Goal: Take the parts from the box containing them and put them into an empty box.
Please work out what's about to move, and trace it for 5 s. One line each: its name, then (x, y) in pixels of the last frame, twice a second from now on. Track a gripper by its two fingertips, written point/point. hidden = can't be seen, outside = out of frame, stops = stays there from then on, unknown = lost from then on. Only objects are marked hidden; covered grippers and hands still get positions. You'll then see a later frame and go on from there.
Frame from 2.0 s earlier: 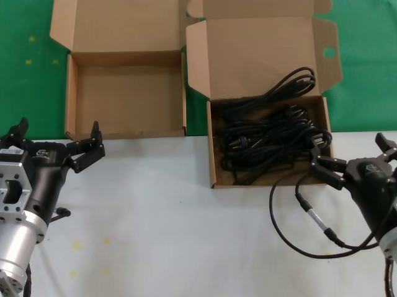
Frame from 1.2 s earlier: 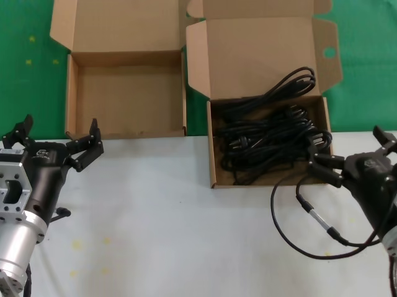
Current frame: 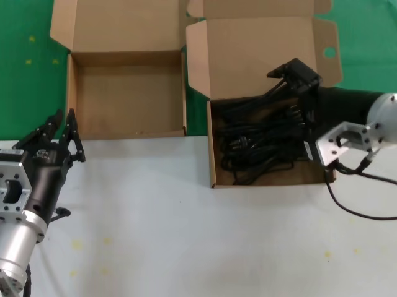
robot's right gripper: (290, 135)/(270, 80) (271, 129)/(252, 82) (267, 120)/(255, 91) (262, 117)/(258, 106) (264, 98)/(262, 93) (281, 102)/(279, 97) (307, 105)/(301, 91) (309, 93)/(306, 83) (306, 86)/(304, 81) (306, 83)/(304, 78) (306, 92)/(300, 74)

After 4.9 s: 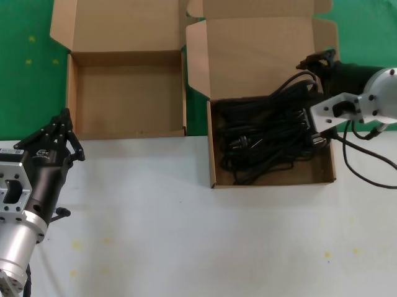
bundled black power cord: (271, 100) (271, 100) (270, 100) (264, 79) (239, 41) (203, 35) (167, 56) (139, 75) (148, 85) (155, 93) (153, 95)
robot's right gripper: (306, 91)/(301, 74) (306, 95)/(298, 72) (303, 91)/(299, 79) (299, 71)/(298, 65) (286, 8)/(286, 1) (223, 2)/outside (166, 38)/(165, 32) (157, 50)/(156, 38) (169, 70)/(168, 35) (166, 94)/(164, 39) (161, 82)/(162, 17)

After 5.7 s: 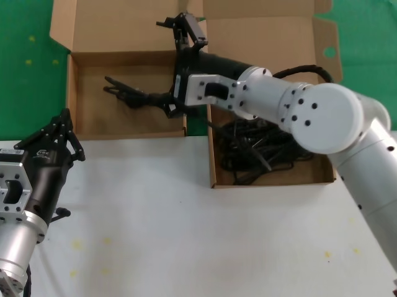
bundled black power cord: (151, 98) (152, 84) (141, 63) (131, 43) (124, 67) (150, 94) (160, 93) (163, 92) stops
robot's right gripper: (151, 97)/(157, 28) (153, 62)/outside (146, 37)/outside (116, 4)/outside (116, 53)/outside (160, 94)/(147, 30) (194, 107)/(178, 44) (195, 67)/outside (220, 69)/outside (230, 85)/(258, 10) (232, 89)/(273, 19)

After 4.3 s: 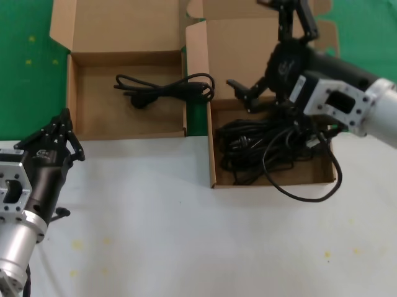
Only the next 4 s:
robot's left gripper: (63, 110)/(68, 110) (60, 110)/(69, 111) (47, 113)/(76, 114) (34, 117)/(84, 119) (22, 122)/(89, 124) (18, 124)/(88, 126) stops
robot's right gripper: (229, 82)/(256, 5) (230, 87)/(265, 14) (238, 92)/(286, 29) (253, 99)/(310, 51) (273, 112)/(336, 80) (298, 132)/(362, 115) (307, 141)/(371, 130) stops

